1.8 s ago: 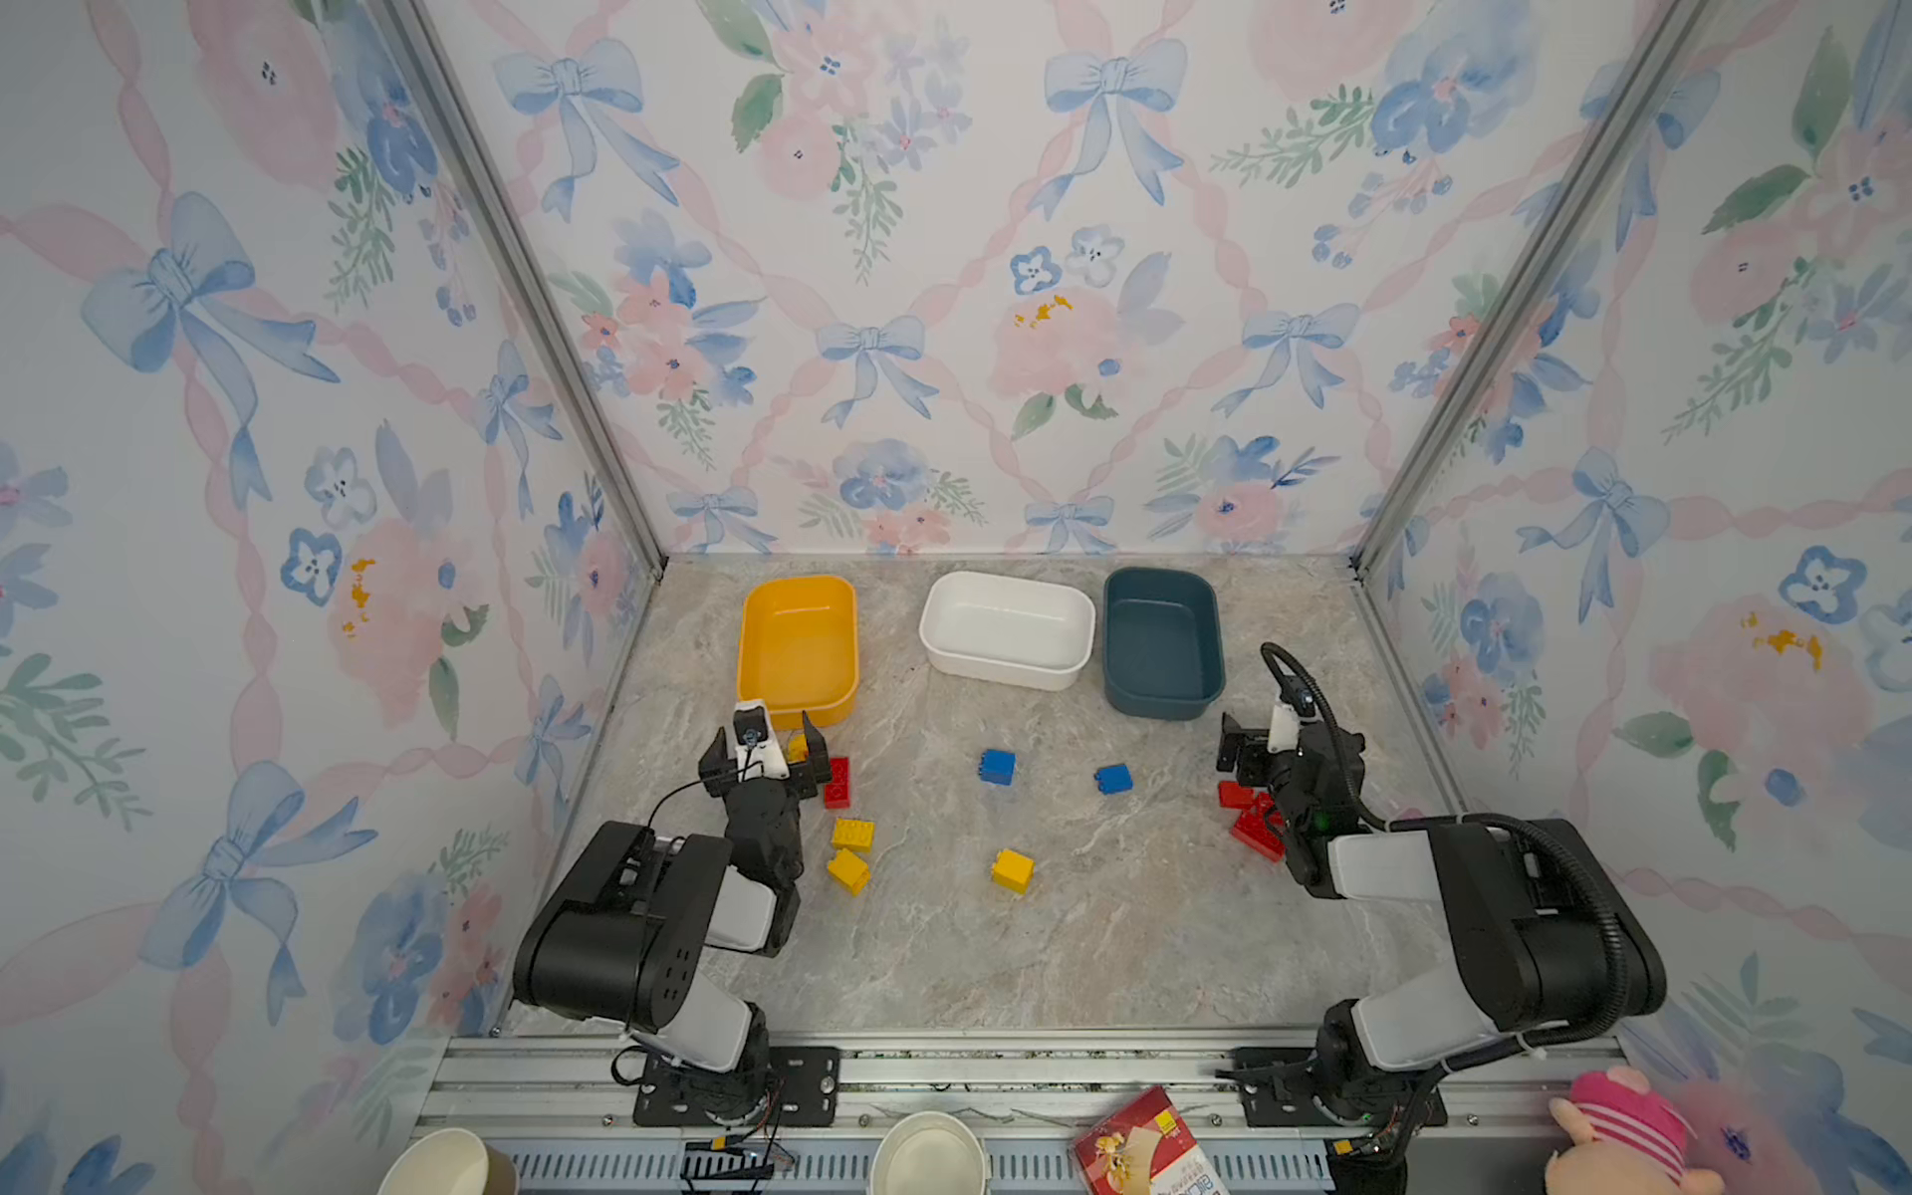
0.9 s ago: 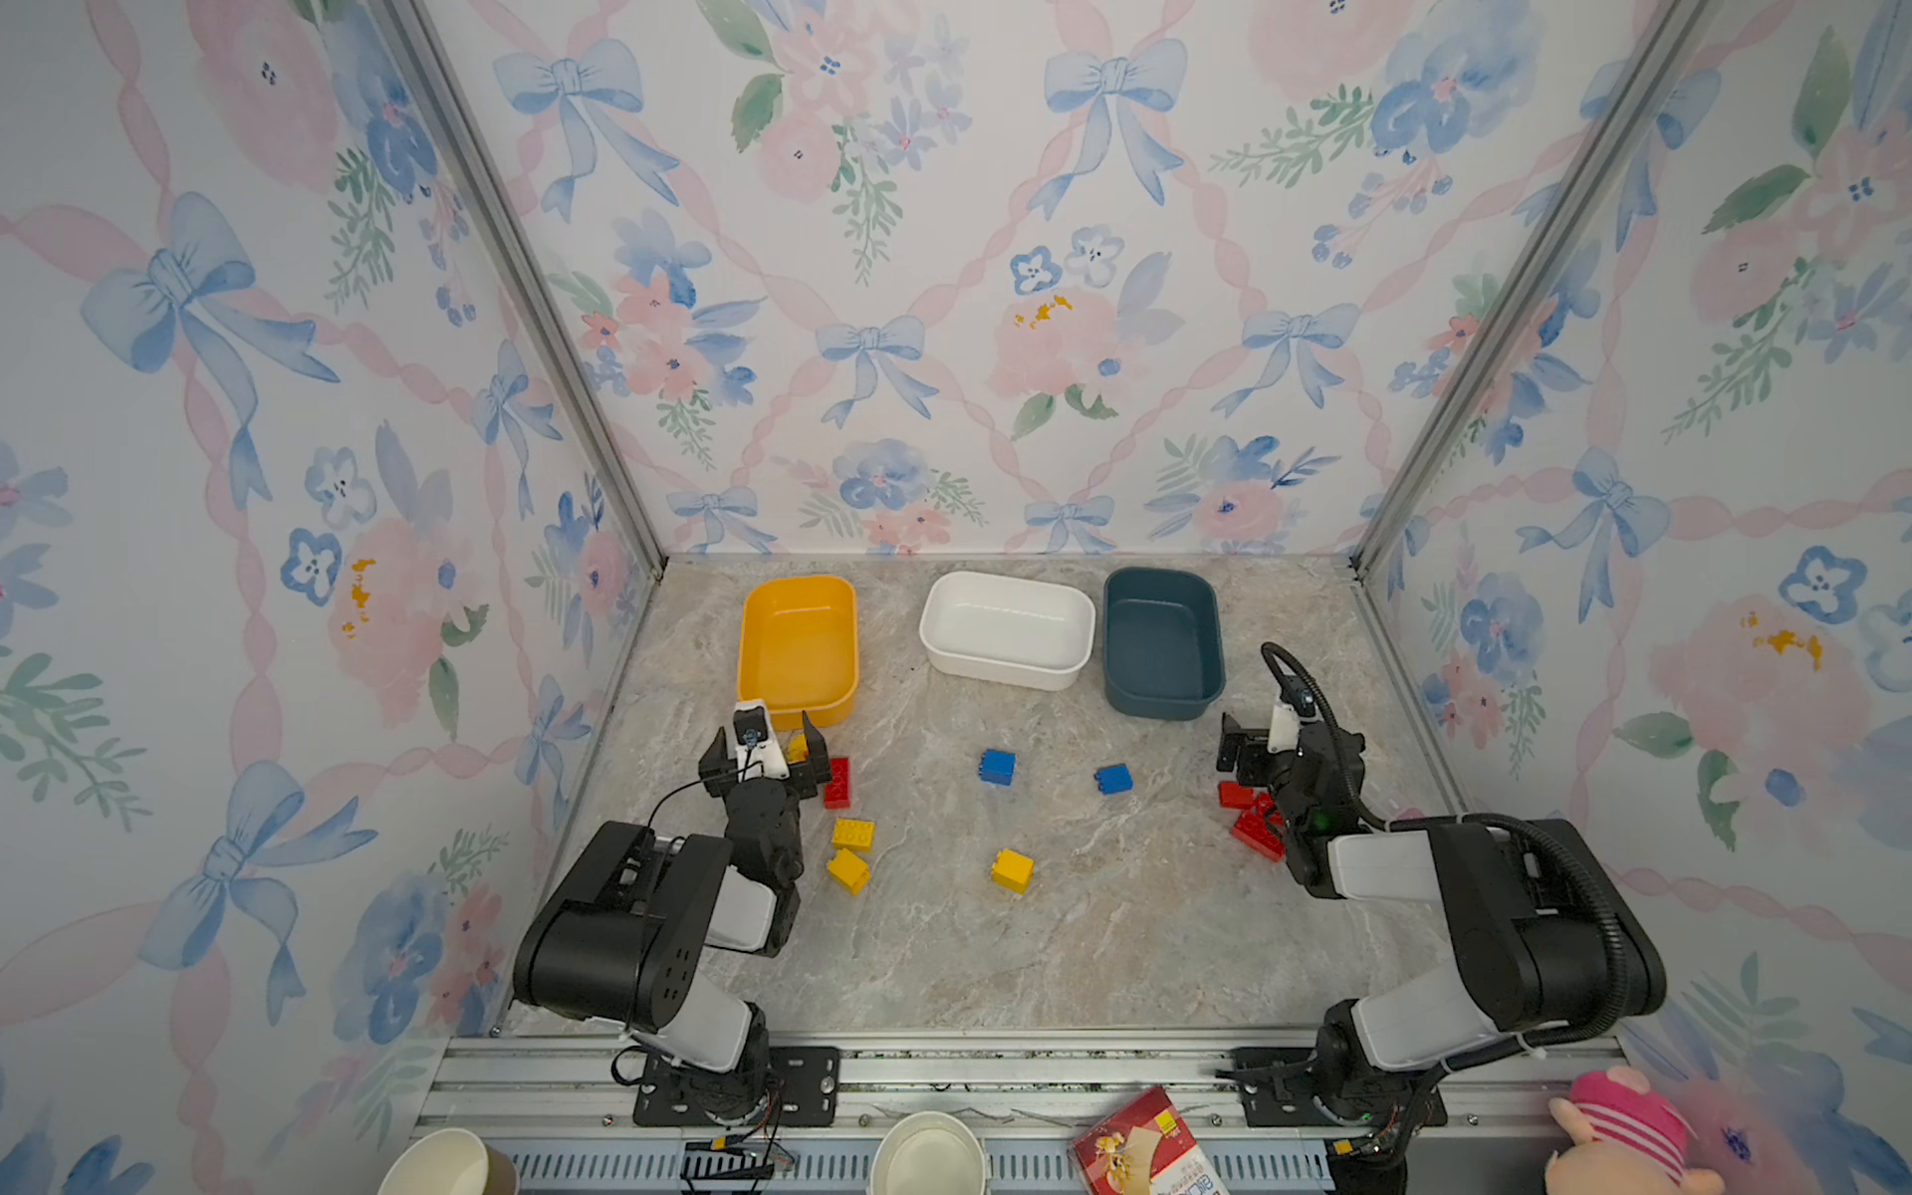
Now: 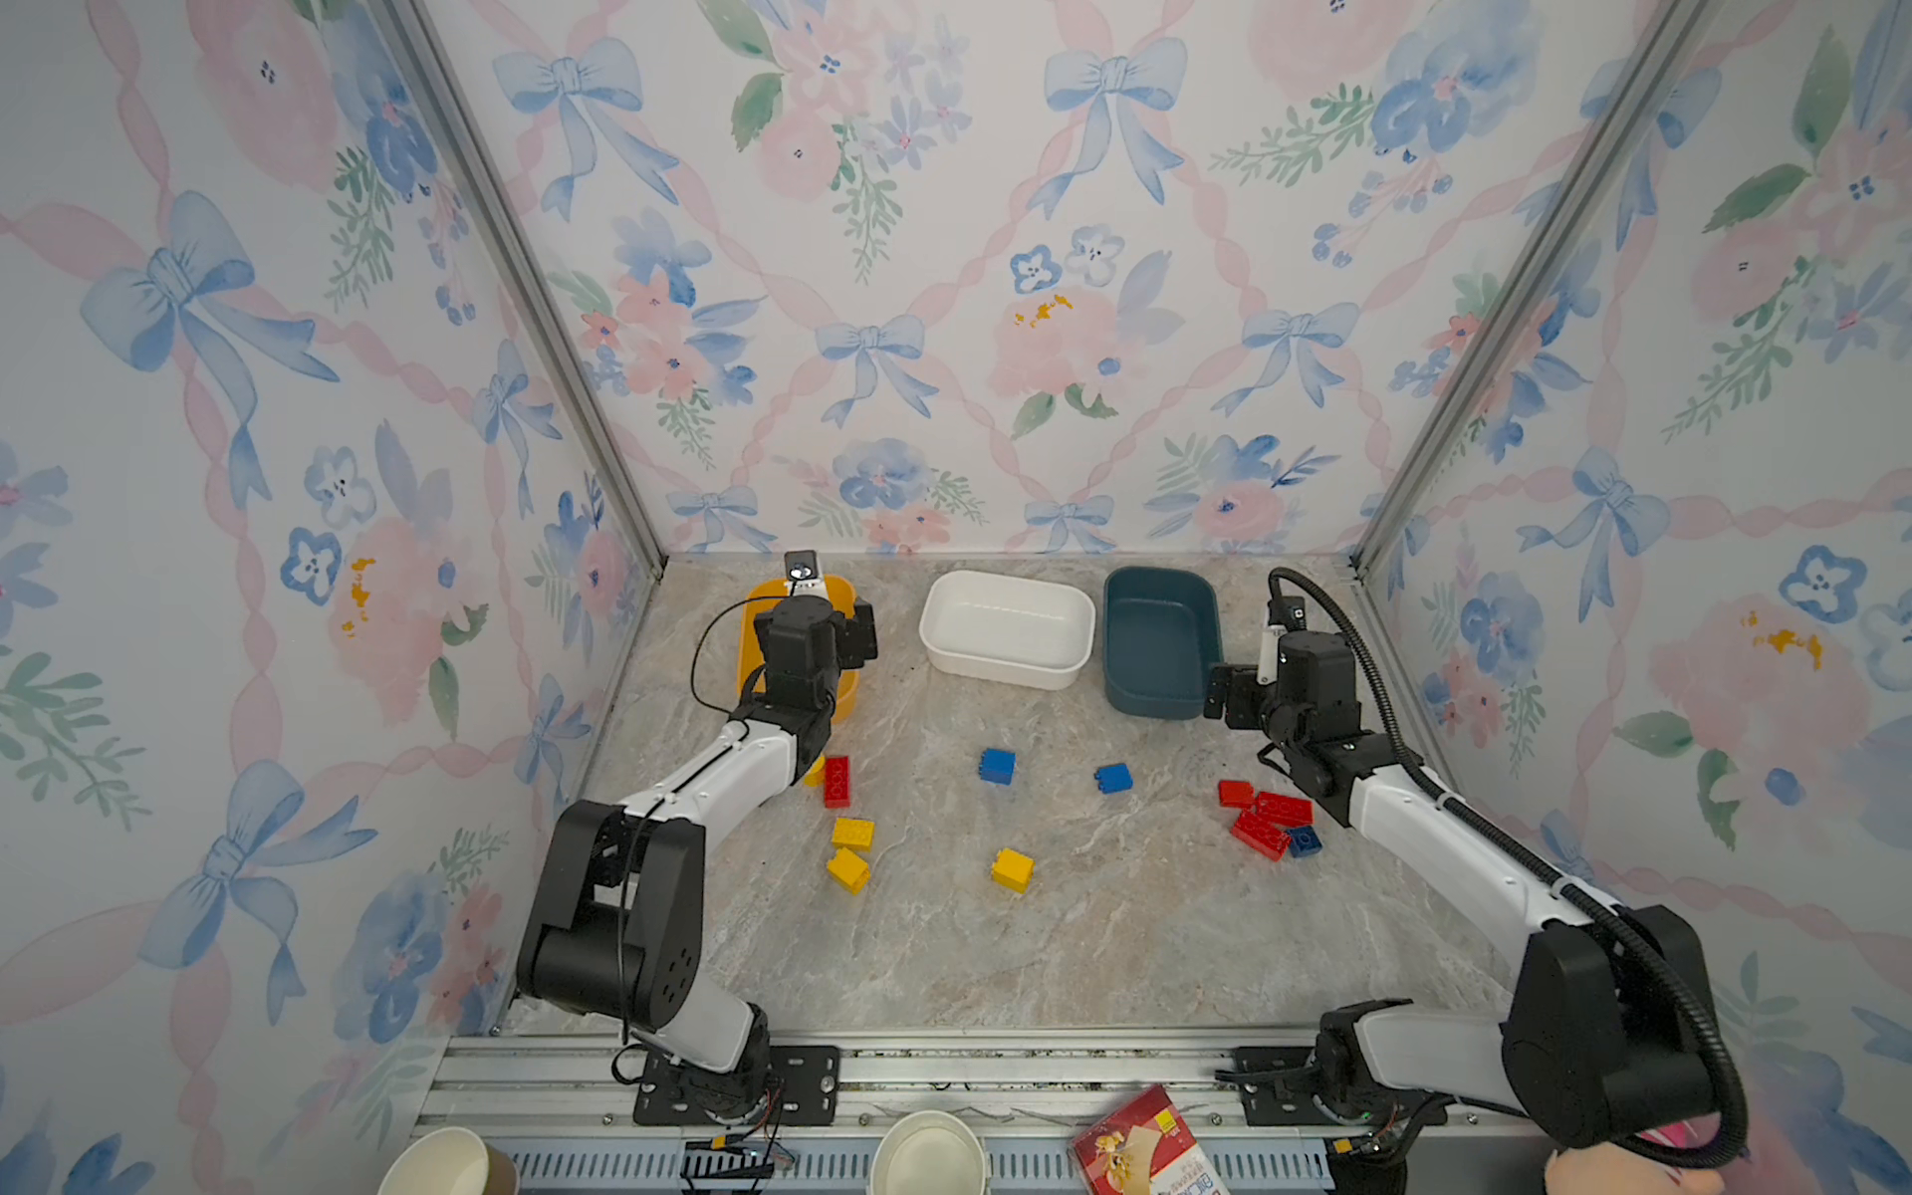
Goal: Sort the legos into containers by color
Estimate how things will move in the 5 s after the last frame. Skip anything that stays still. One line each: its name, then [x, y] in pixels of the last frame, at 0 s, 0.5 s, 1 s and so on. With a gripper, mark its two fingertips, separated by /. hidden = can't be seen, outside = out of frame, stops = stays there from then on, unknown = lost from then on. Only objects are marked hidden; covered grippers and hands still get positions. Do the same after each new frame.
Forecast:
yellow bin: [798, 648] [798, 648] [806, 650] [819, 652] [849, 657] [859, 657] stops
robot's left gripper: [793, 608]/[861, 603] [850, 635]/[894, 630] [858, 649]/[879, 646] [876, 651]/[881, 650] [910, 658]/[913, 658] [915, 668]/[931, 667] [904, 634]/[934, 629] [867, 648]/[910, 640] [854, 650]/[897, 641] stops
robot's right gripper: [1210, 670]/[1287, 672] [1188, 694]/[1265, 691] [1188, 697]/[1265, 694] [1186, 698]/[1263, 697] [1166, 690]/[1241, 687] [1071, 682]/[1133, 660] [1035, 684]/[1084, 650] [1020, 679]/[1054, 650] [1025, 676]/[1043, 660] [1022, 673]/[1027, 669] [1002, 680]/[1006, 678]

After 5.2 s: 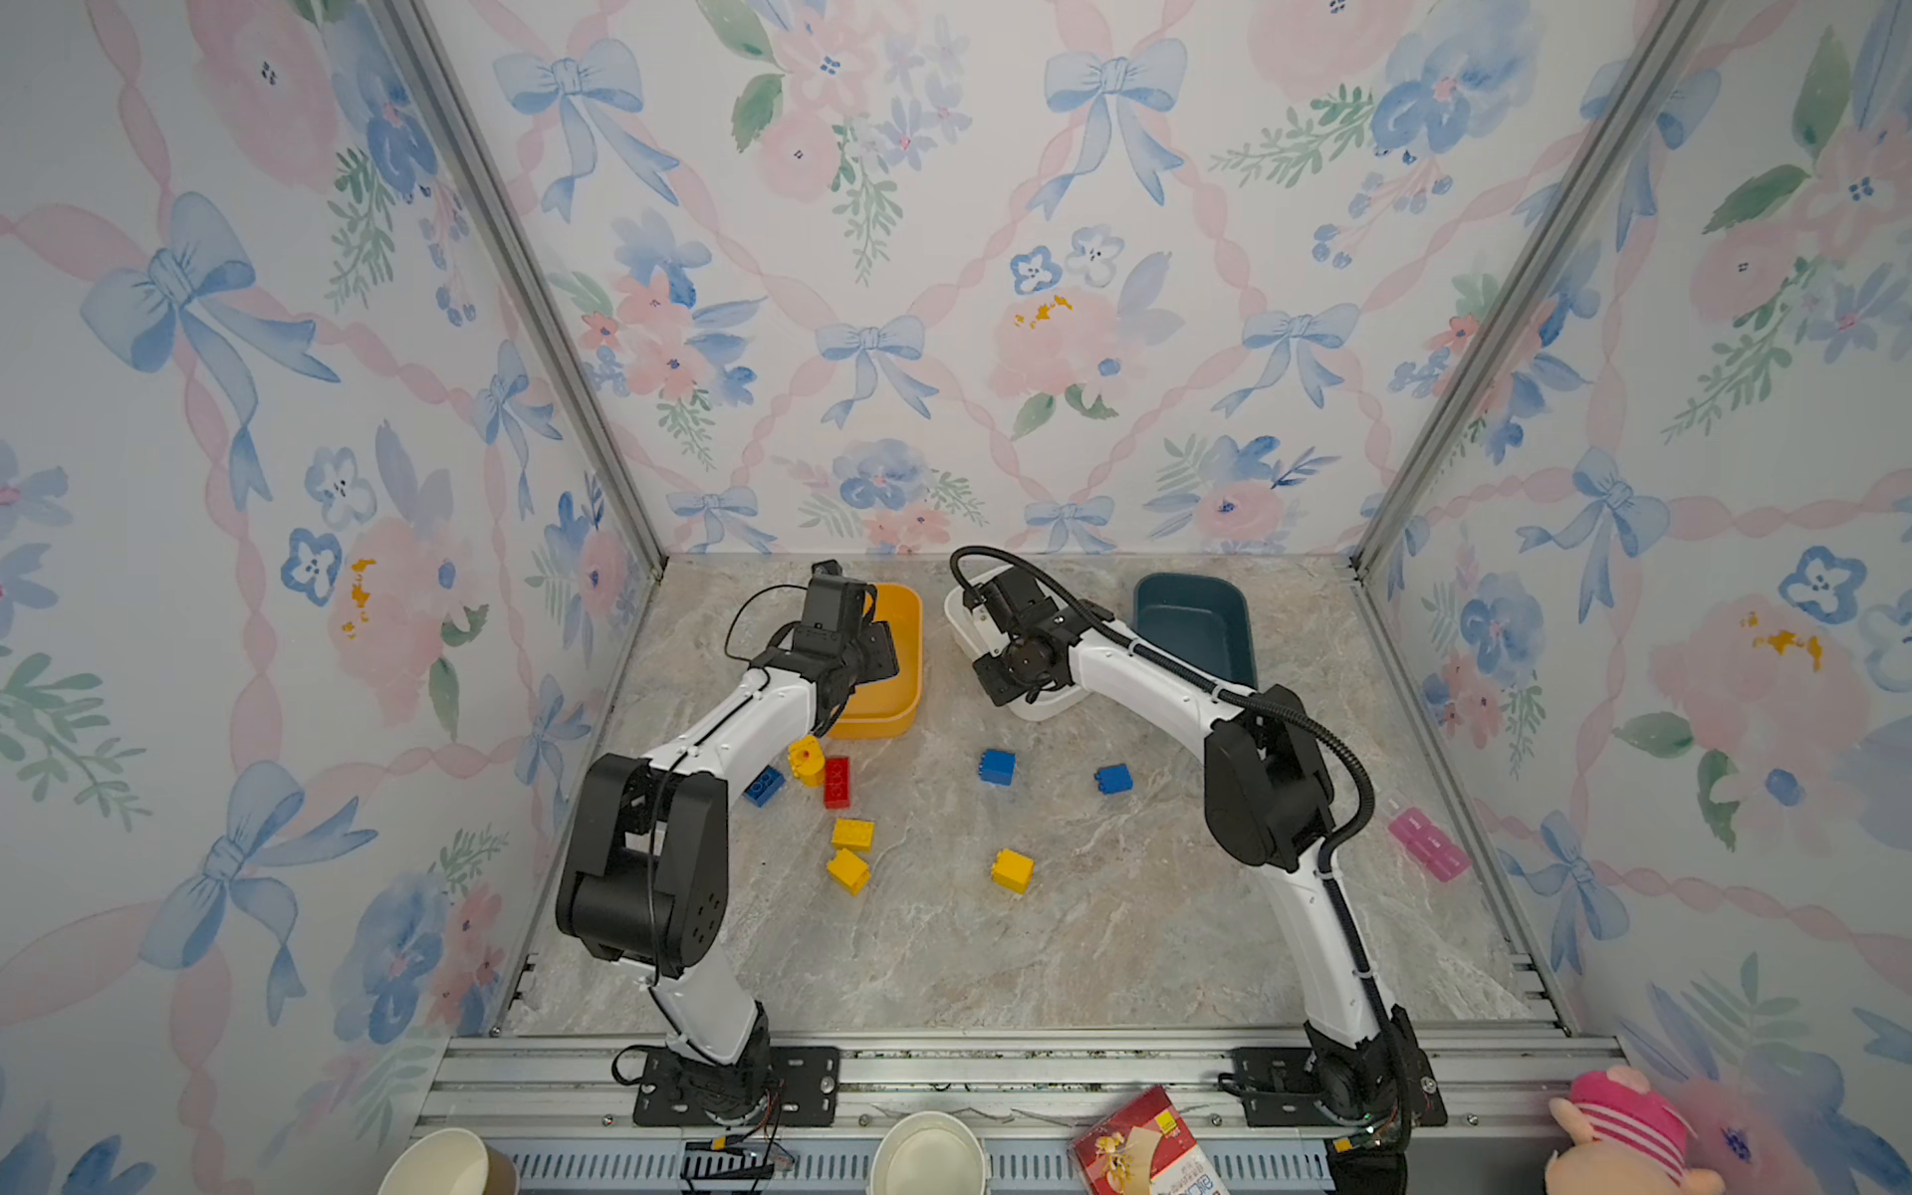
yellow bin: [866, 657] [866, 657] [866, 657] [866, 657] [866, 657] [866, 657] [866, 657] [866, 657] [866, 657] [881, 657] [905, 657]
robot's left gripper: [844, 655]/[888, 644] [829, 647]/[878, 635] [812, 640]/[865, 625] [801, 648]/[856, 632] [773, 650]/[832, 631] [786, 649]/[842, 634] [796, 644]/[852, 631] [800, 643]/[856, 631] [808, 644]/[862, 632] [827, 645]/[878, 635] [859, 642]/[910, 635]
robot's right gripper: [988, 682]/[1002, 673] [1006, 657]/[1038, 643] [1076, 624]/[1109, 615] [1073, 639]/[1094, 634] [1074, 657]/[1079, 655] [1073, 678]/[1078, 678] [1056, 679]/[1061, 680] [1038, 684]/[1048, 686] [1035, 662]/[1077, 667] [1068, 659]/[1115, 663] [1121, 648]/[1170, 655]

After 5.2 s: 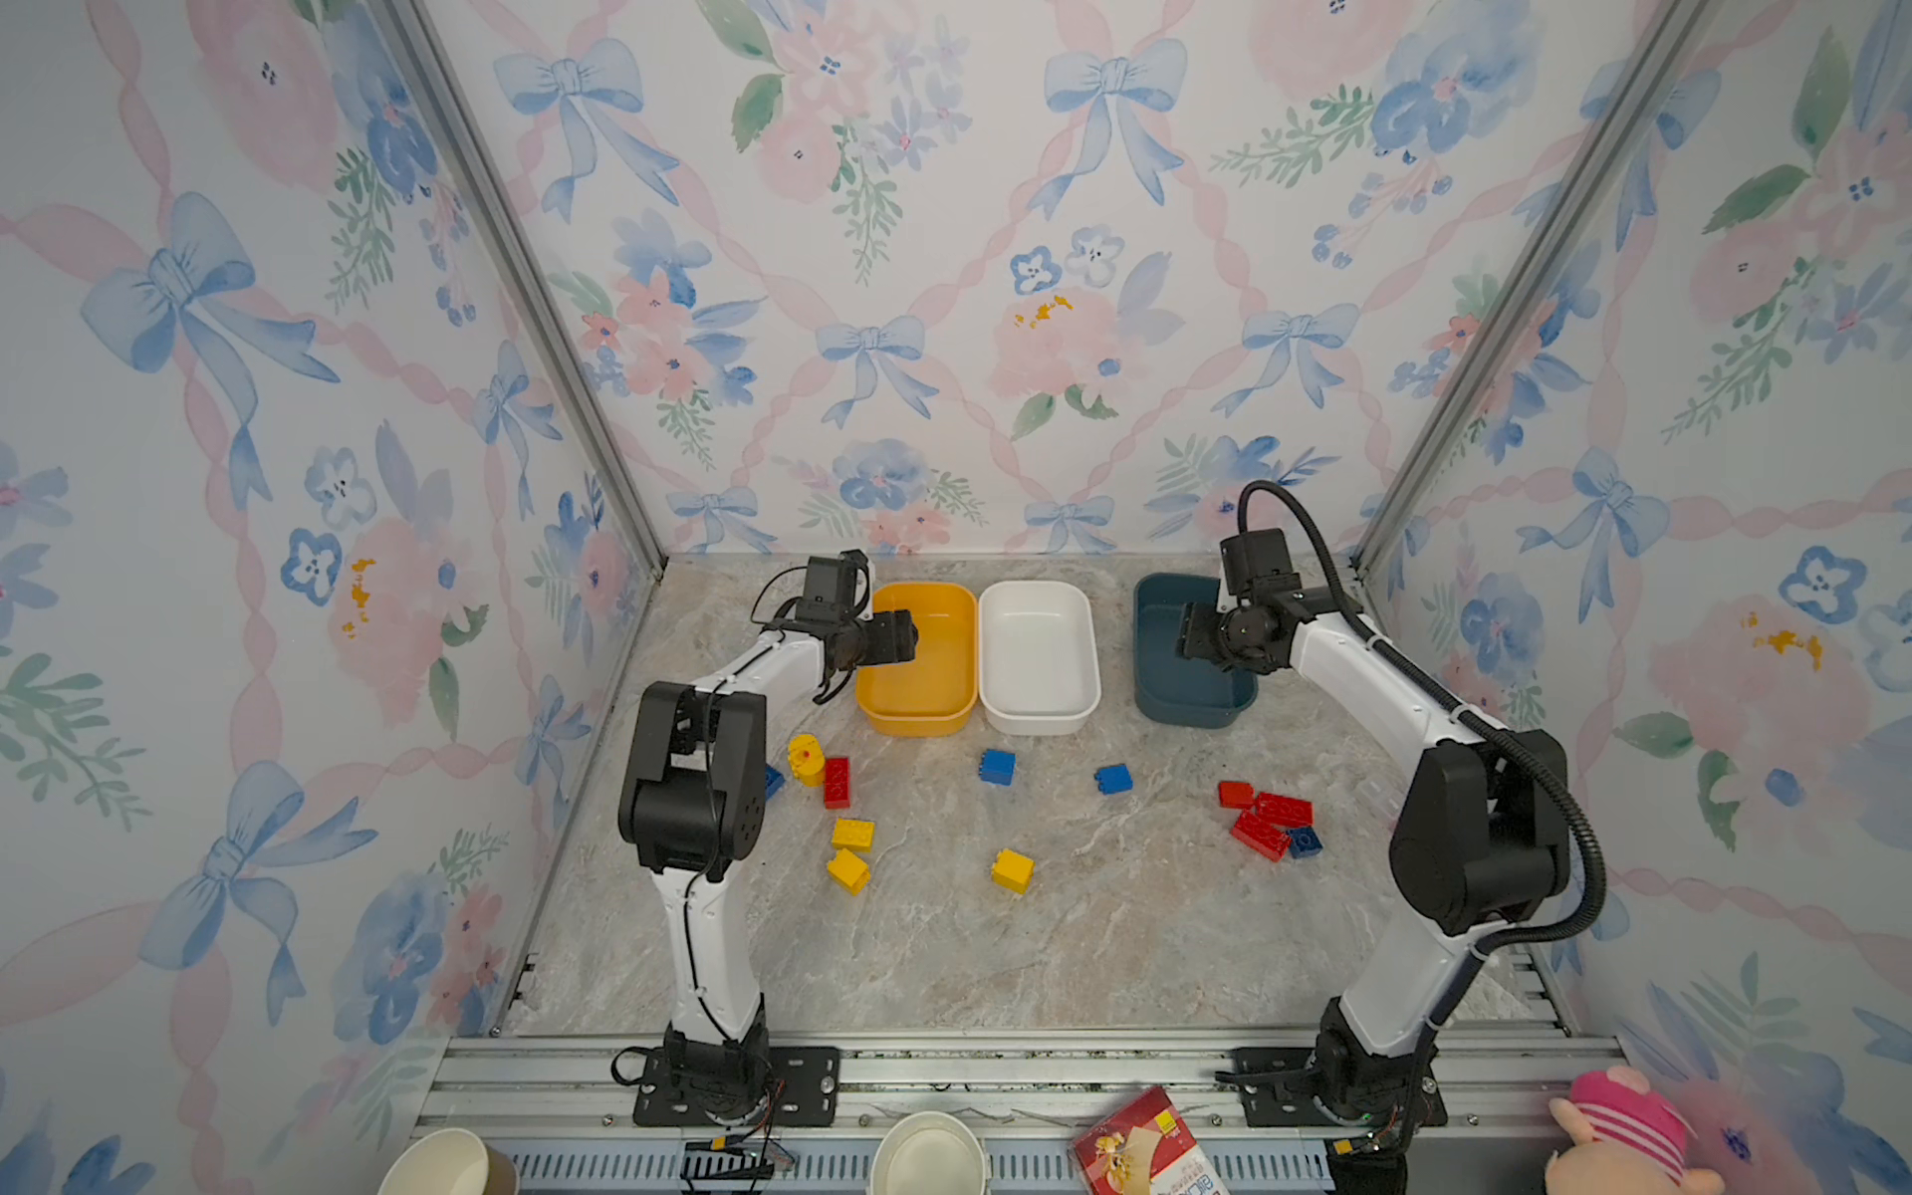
robot's left gripper: [866, 642]/[918, 635] [867, 642]/[920, 635] [856, 629]/[910, 620] [844, 605]/[902, 594] [840, 613]/[900, 602] [840, 616]/[901, 605] [839, 620]/[901, 608] [833, 631]/[895, 618] [834, 659]/[896, 644] stops
robot's right gripper: [1179, 639]/[1230, 649] [1233, 666]/[1272, 675] [1237, 666]/[1256, 669] [1227, 669]/[1233, 669] [1212, 668]/[1218, 667] [1209, 668]/[1214, 668] [1200, 673]/[1222, 673] [1220, 664]/[1273, 670] [1255, 767]/[1325, 782] [1260, 793]/[1321, 804] [1258, 795]/[1317, 807]

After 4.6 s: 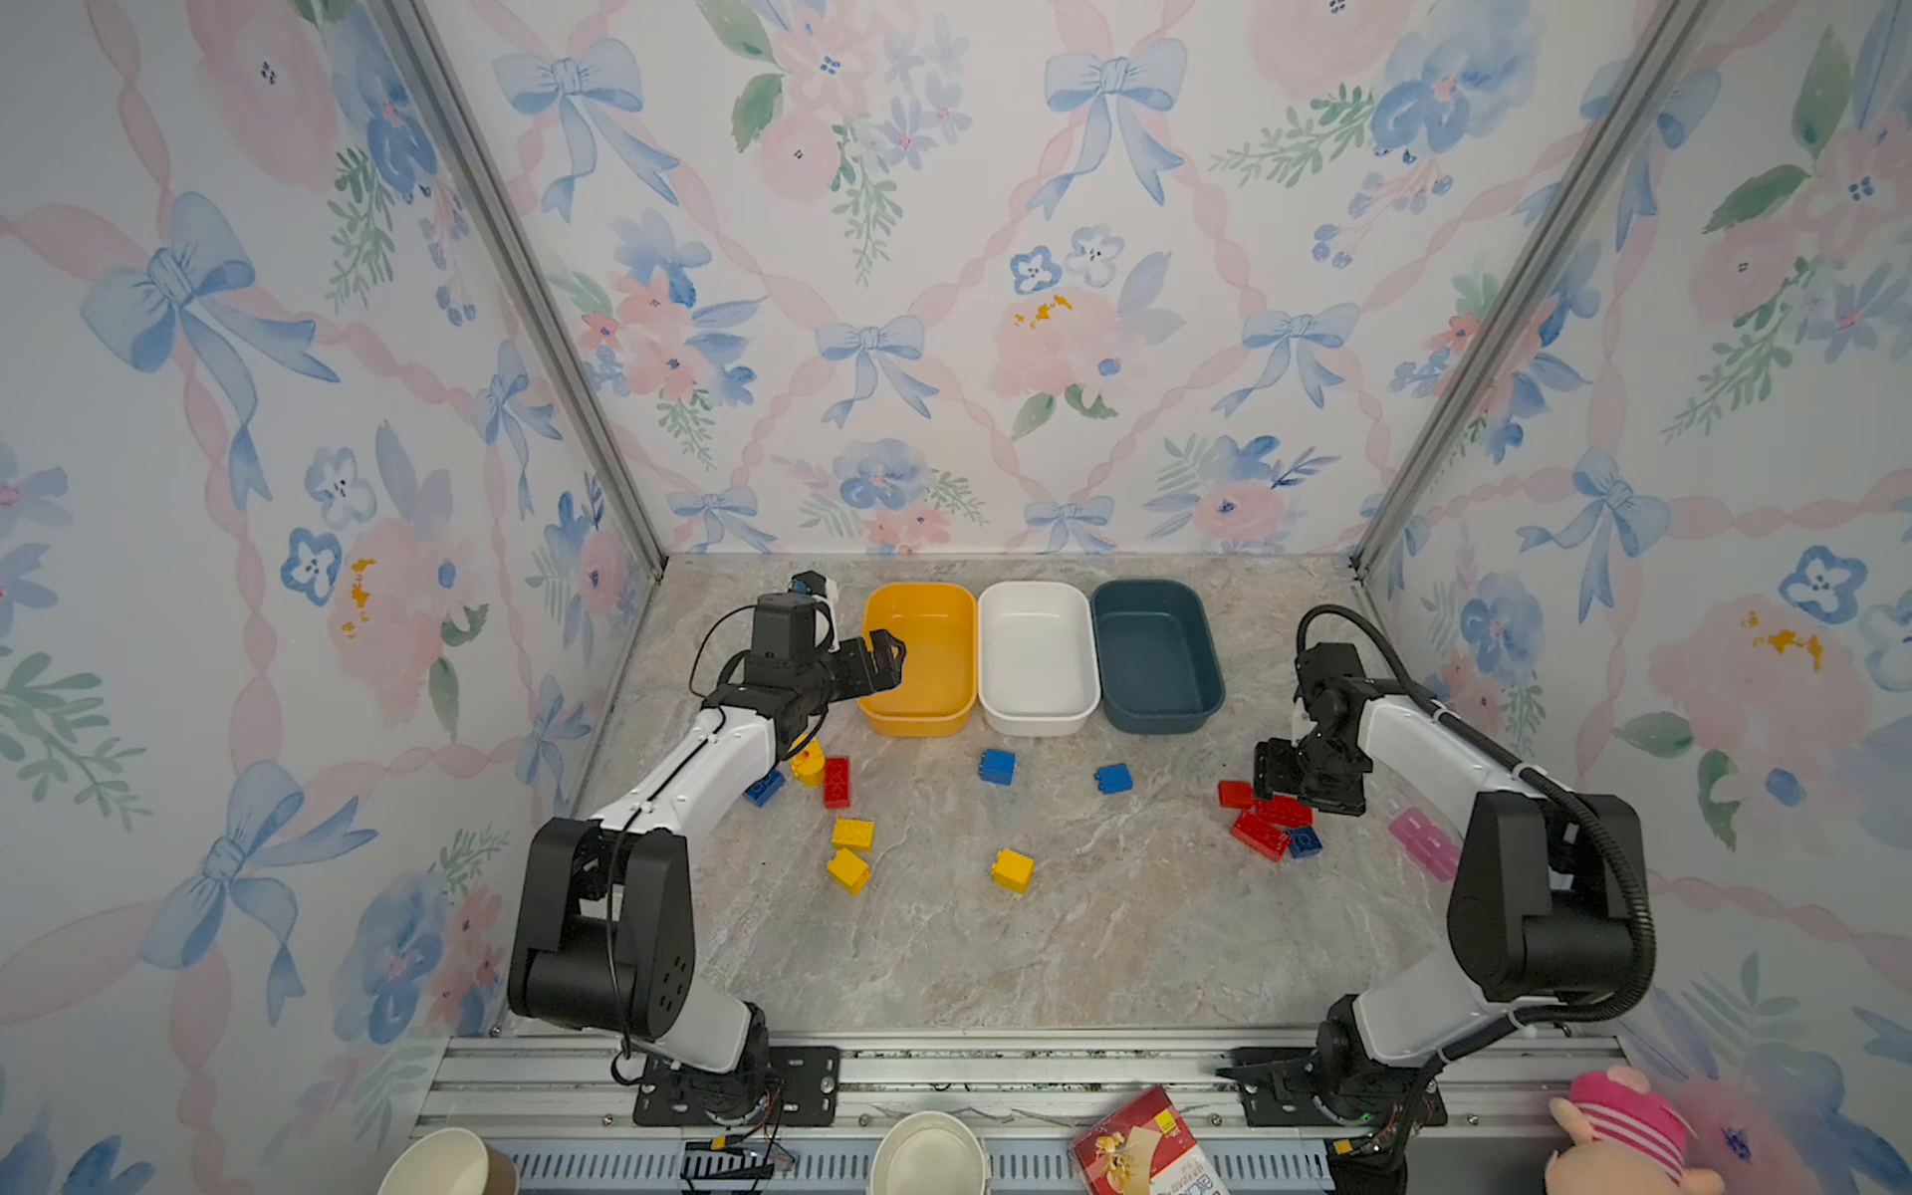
red lego brick: [1282, 810] [1283, 810] [1288, 810] [1288, 812] [1288, 784] [1209, 709] [1149, 657] [1145, 668] stops
robot's left gripper: [843, 664]/[903, 649] [843, 665]/[903, 650] [843, 668]/[903, 653] [842, 677]/[902, 662] [828, 688]/[888, 672] [810, 712]/[870, 693] [803, 726]/[864, 705] [788, 739]/[846, 715] [782, 749]/[834, 725] stops
robot's right gripper: [1259, 796]/[1319, 807] [1256, 799]/[1316, 810] [1261, 804]/[1318, 815] [1263, 808]/[1313, 817] [1260, 773]/[1311, 782] [1171, 662]/[1219, 664] [1125, 660]/[1168, 660] [1120, 666]/[1172, 666] [1124, 653]/[1189, 653] [1119, 688]/[1189, 687] [1121, 683]/[1191, 681]

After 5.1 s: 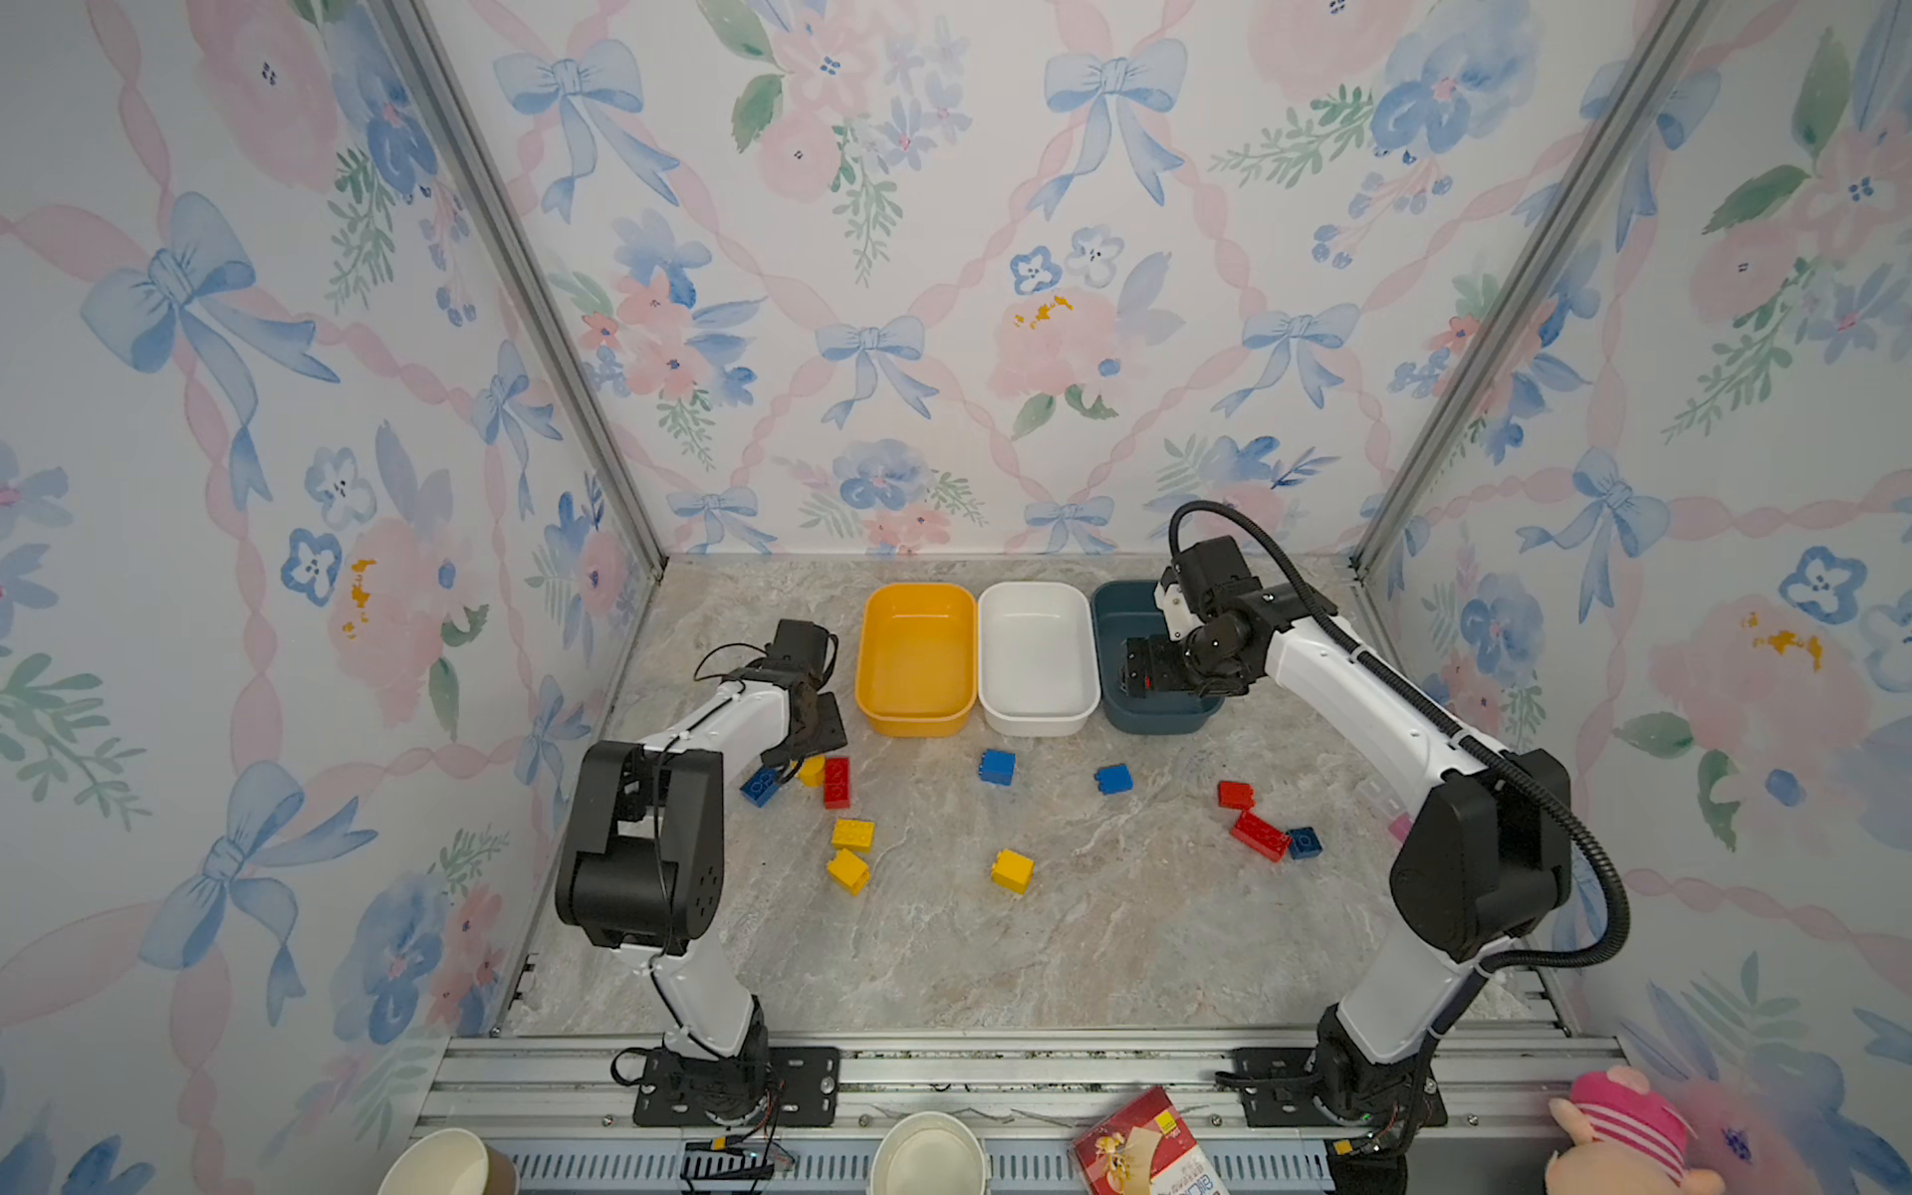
rounded yellow lego piece: [804, 756] [808, 760] [810, 762] [810, 750] [854, 660] [894, 666] [917, 670] stops
robot's left gripper: [790, 750]/[830, 737] [791, 757]/[829, 745] [796, 755]/[821, 748] [794, 735]/[819, 727] [838, 638]/[864, 631] [905, 637]/[928, 632] [901, 651]/[938, 645] [895, 642]/[945, 634] [875, 649]/[937, 637] [839, 670]/[904, 650] [836, 668]/[902, 648]
robot's right gripper: [1121, 683]/[1192, 681] [1121, 683]/[1192, 681] [1121, 682]/[1192, 681] [1124, 686]/[1194, 686] [1131, 697]/[1202, 702] [1129, 728]/[1201, 734] [1116, 742]/[1187, 745] [1109, 760]/[1180, 762] [1087, 797]/[1151, 787] [1083, 789]/[1138, 778] [1087, 784]/[1126, 775]

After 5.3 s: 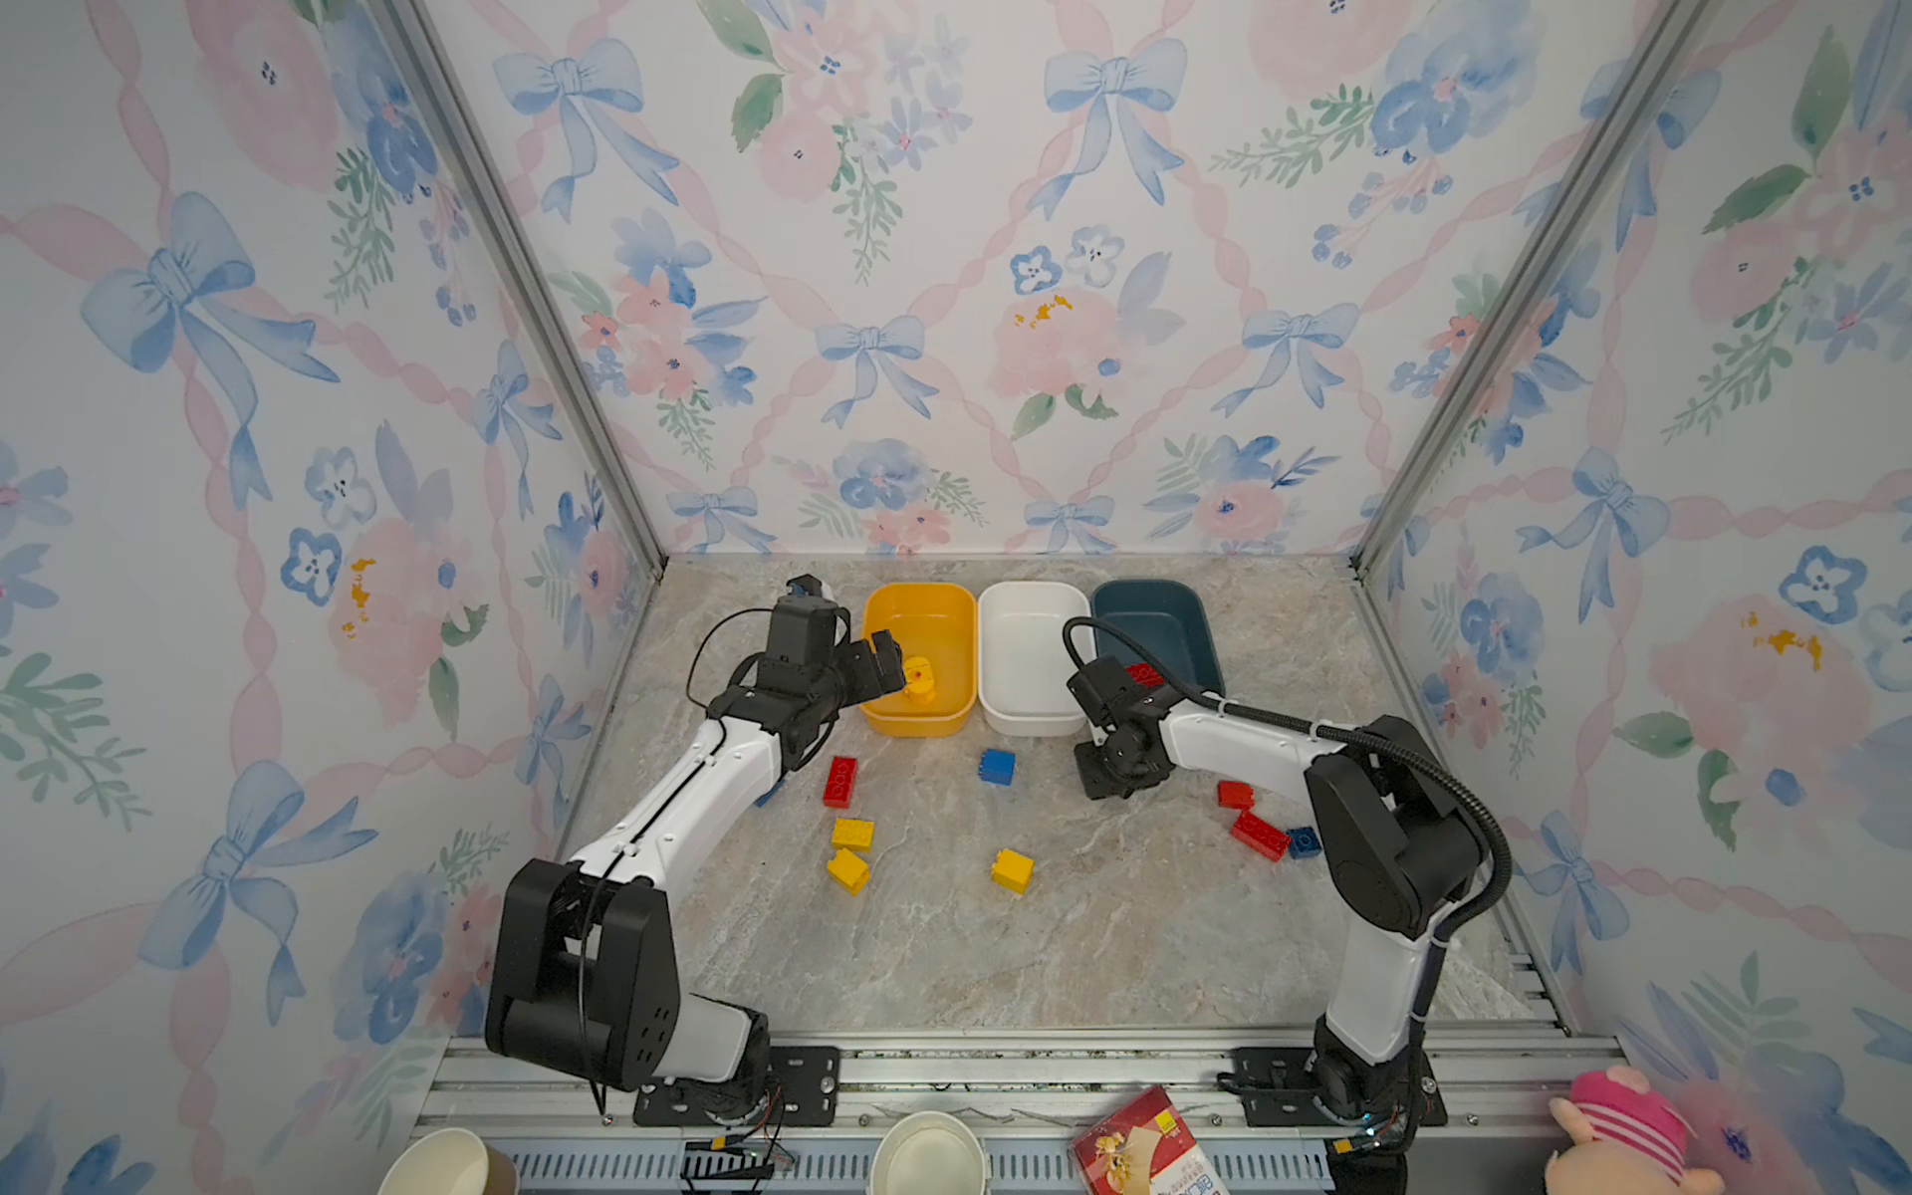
robot's right gripper: [1090, 783]/[1120, 776] [1074, 745]/[1105, 738] [1016, 669]/[1046, 663] [1007, 690]/[1049, 683] [1013, 673]/[1064, 666] [1099, 701]/[1157, 707] [1174, 742]/[1244, 776] [1258, 763]/[1318, 821] [1285, 808]/[1331, 864] [1286, 820]/[1322, 871] [1290, 829]/[1315, 865]

